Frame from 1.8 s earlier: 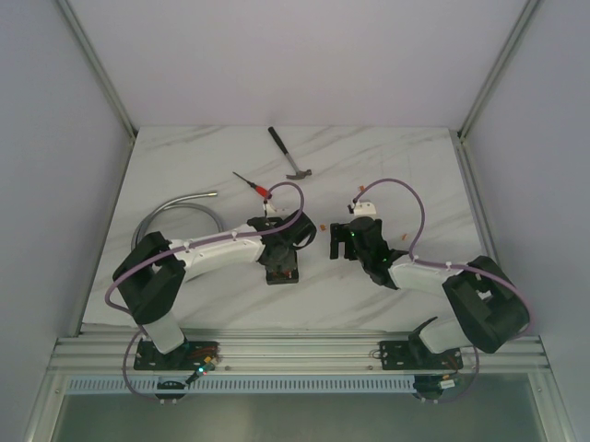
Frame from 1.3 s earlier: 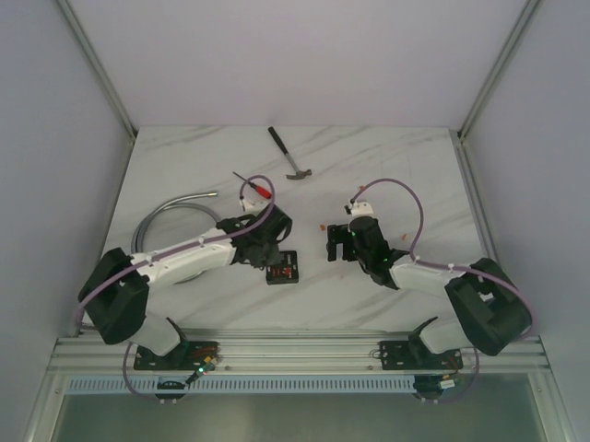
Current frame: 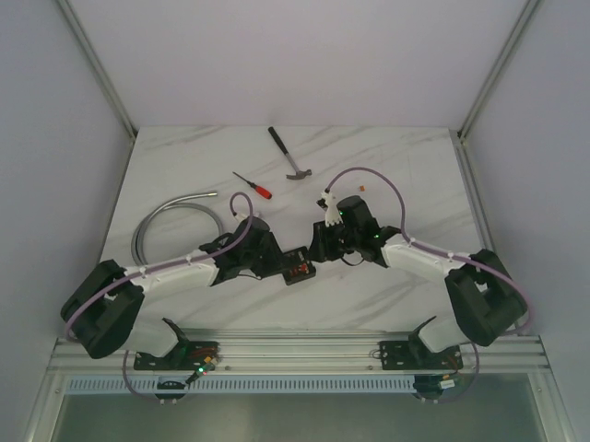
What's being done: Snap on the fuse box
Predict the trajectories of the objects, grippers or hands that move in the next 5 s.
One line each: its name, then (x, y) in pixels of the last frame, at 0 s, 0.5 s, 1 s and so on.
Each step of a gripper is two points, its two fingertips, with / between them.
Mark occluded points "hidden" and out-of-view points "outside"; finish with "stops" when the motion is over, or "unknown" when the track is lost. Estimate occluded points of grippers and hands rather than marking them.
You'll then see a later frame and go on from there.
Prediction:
robot's right gripper: (306, 257)/(313, 255) (302, 264)/(308, 262) (304, 264)/(308, 263) (304, 264)/(308, 262) (303, 265)/(308, 263) (301, 267)/(306, 265) (299, 268)/(303, 266) (305, 263)/(310, 261) (306, 268)/(311, 266) (303, 268)/(308, 266) (299, 263)/(303, 262)

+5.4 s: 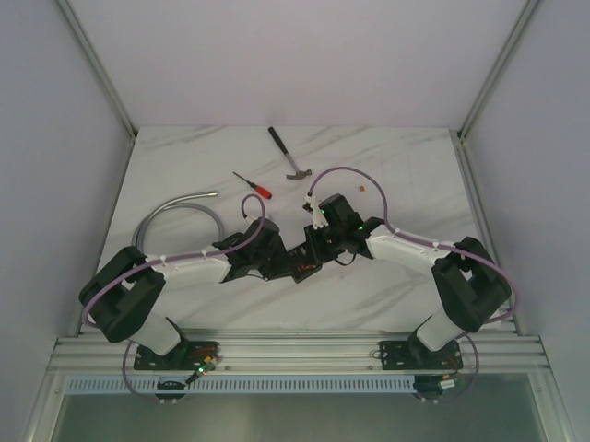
robot's right gripper: (305, 262)/(309, 260) (309, 258)/(318, 253) (307, 264)/(317, 257) (309, 262)/(316, 257) (310, 259)/(316, 255) (309, 259)/(316, 255) (308, 261)/(314, 257) (309, 260)/(313, 258) (310, 257)/(311, 256) (307, 256)/(314, 252) (306, 252)/(315, 249)

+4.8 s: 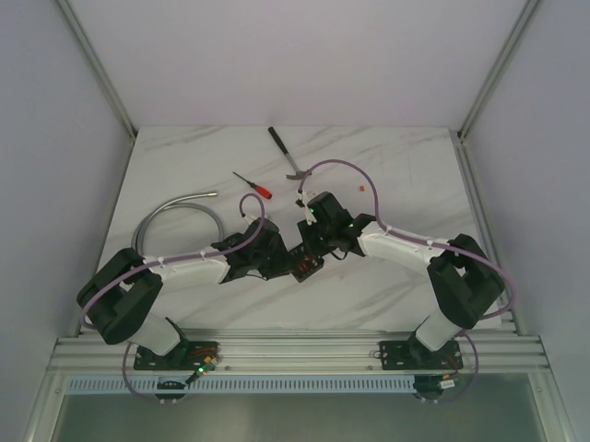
robot's left gripper: (289, 271)/(297, 268) (289, 271)/(297, 268) (289, 271)/(297, 267) (285, 257)/(292, 255) (269, 239)/(277, 237) (254, 245)/(266, 241) (244, 251)/(262, 243) stops
robot's right gripper: (305, 252)/(314, 248) (307, 257)/(313, 254) (308, 255)/(311, 254) (312, 246)/(313, 245) (315, 253)/(316, 252) (311, 258)/(312, 257) (308, 263)/(309, 262) (309, 266)/(310, 264) (308, 267)/(310, 264) (305, 264)/(308, 260) (301, 257)/(307, 252)

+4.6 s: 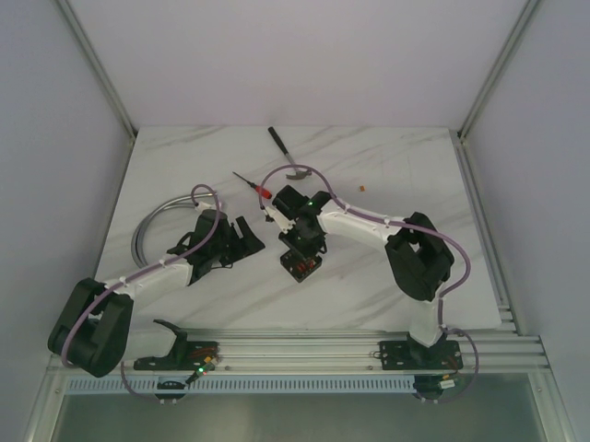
robot's left gripper: (244, 253)/(263, 245) (246, 254)/(265, 246) (256, 261)/(275, 254) (262, 263)/(281, 256) (271, 264)/(292, 256) (274, 263)/(295, 255) (274, 262)/(295, 254) (271, 247)/(292, 242) (263, 250)/(285, 244) (264, 255)/(286, 247) (265, 256)/(286, 248)
robot's right gripper: (304, 264)/(308, 260) (302, 257)/(308, 252) (304, 258)/(313, 252) (305, 262)/(314, 256) (308, 266)/(316, 260) (310, 265)/(314, 262) (311, 262)/(312, 262) (311, 250)/(312, 249) (307, 261)/(308, 260) stops

